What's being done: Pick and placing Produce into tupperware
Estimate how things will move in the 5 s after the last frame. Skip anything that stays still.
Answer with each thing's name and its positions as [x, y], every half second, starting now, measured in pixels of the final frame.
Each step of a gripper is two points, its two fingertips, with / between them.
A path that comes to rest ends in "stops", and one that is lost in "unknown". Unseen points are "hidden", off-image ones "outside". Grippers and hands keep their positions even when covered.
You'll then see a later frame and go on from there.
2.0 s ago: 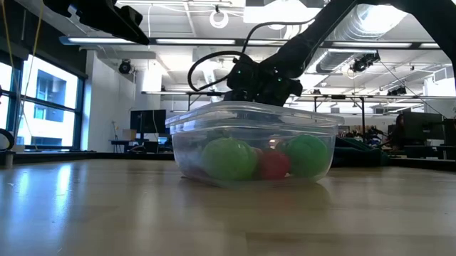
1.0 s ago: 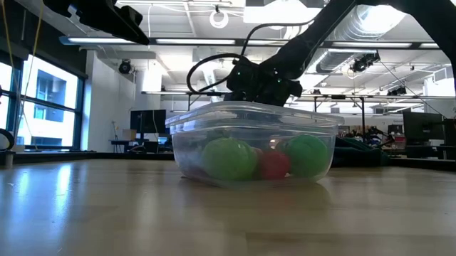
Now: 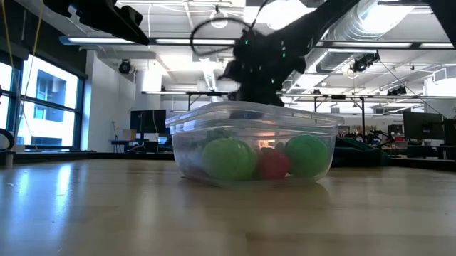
robot's right gripper: [226, 134]/[225, 133] [238, 62]/[236, 64] [234, 124]/[232, 126] [235, 136]/[233, 137] [236, 136]/[231, 138] [225, 93]/[224, 97] [227, 139]/[225, 139] [233, 160]/[231, 161] [228, 159]/[227, 159] [223, 163]/[222, 163] [224, 166]/[223, 166]

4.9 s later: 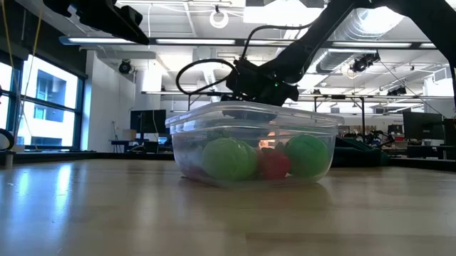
robot's right gripper: [224, 166]/[223, 166] [225, 167]/[224, 168] [224, 169]/[223, 169] [224, 170]/[223, 170] [217, 134]/[217, 135] [231, 77]/[230, 79] [241, 127]/[239, 129] [234, 139]/[232, 141] [233, 138]/[230, 140] [226, 117]/[225, 119] [231, 123]/[231, 124]

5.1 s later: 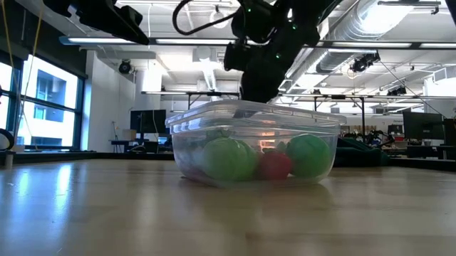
clear plastic tupperware: [255, 144] [259, 142] [265, 141] [266, 141] stops
red toy strawberry: [275, 165] [277, 167] [281, 169] stops
dark green round toy vegetable: [309, 156] [316, 156] [324, 157] [326, 157] stops
robot's right gripper: [234, 125]/[234, 126] [245, 132]/[243, 134] [248, 130]/[246, 132] [245, 128]/[242, 131] [221, 116]/[220, 118] [214, 135]/[212, 137] [206, 151]/[205, 153] [207, 162]/[205, 162] [207, 168]/[203, 165] stops

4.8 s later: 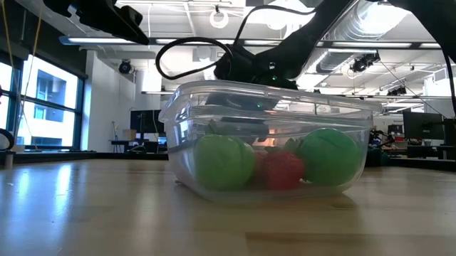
small dark red toy fruit: hidden hidden hidden hidden hidden hidden [277, 4] [273, 45] [266, 114] [265, 140] [266, 148]
robot's right gripper: [209, 170]/[205, 168] [206, 168]/[203, 166] [206, 168]/[204, 167] [206, 168]/[204, 167] [203, 164]/[202, 164] [199, 90]/[200, 92] outside/[224, 3] [273, 22]/[268, 34] [267, 131]/[263, 135] [264, 138]/[263, 140] [253, 104]/[251, 111]

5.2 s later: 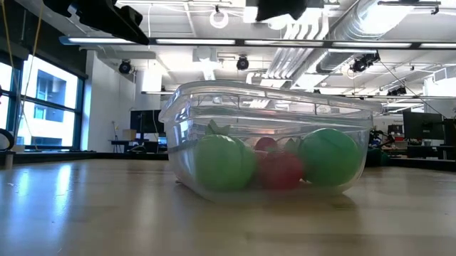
robot's left gripper: [149, 44]/[139, 40] [149, 44]/[139, 40] [149, 44]/[139, 40] [149, 44]/[139, 40] [149, 44]/[139, 40] [149, 44]/[139, 40] [150, 43]/[140, 39] [169, 5]/outside outside outside outside
robot's right gripper: [256, 19]/[253, 31] outside outside outside outside [376, 29]/[376, 29] [370, 52]/[370, 52] stops

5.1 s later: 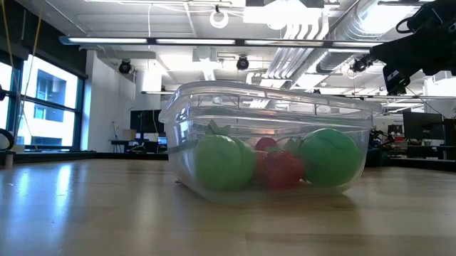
robot's left gripper: outside outside [113, 5]/outside [102, 40]/[102, 40] [96, 67]/[95, 67] stops

